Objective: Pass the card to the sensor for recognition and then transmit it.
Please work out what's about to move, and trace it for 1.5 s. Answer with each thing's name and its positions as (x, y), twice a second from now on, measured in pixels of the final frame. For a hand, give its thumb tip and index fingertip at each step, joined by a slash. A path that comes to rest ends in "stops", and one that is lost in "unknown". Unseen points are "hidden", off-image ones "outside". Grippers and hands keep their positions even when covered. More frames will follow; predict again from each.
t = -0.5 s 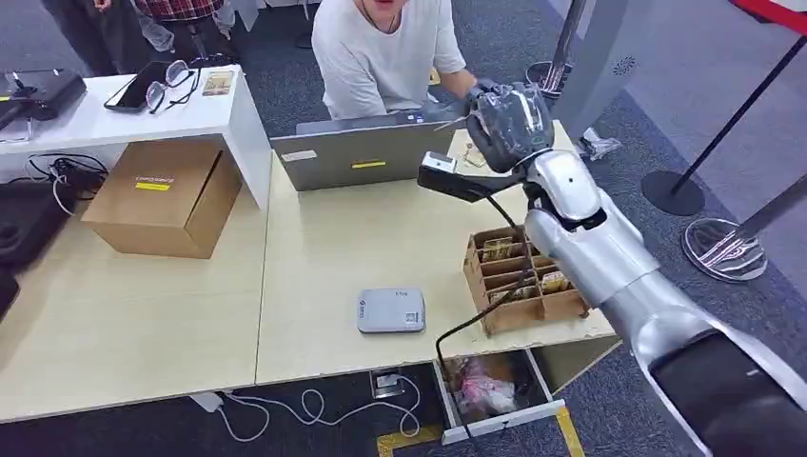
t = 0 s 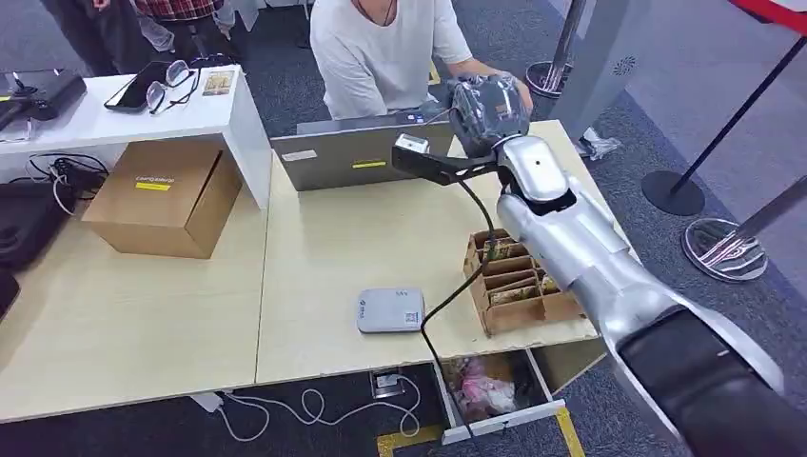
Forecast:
five-fingered robot hand: (453, 115)/(453, 97) (445, 119)/(443, 104) (441, 116)/(438, 102) (444, 114)/(429, 53)
human hand: (508, 105)/(526, 114) (427, 112)/(420, 130) (427, 105)/(421, 117) (432, 102)/(427, 112)

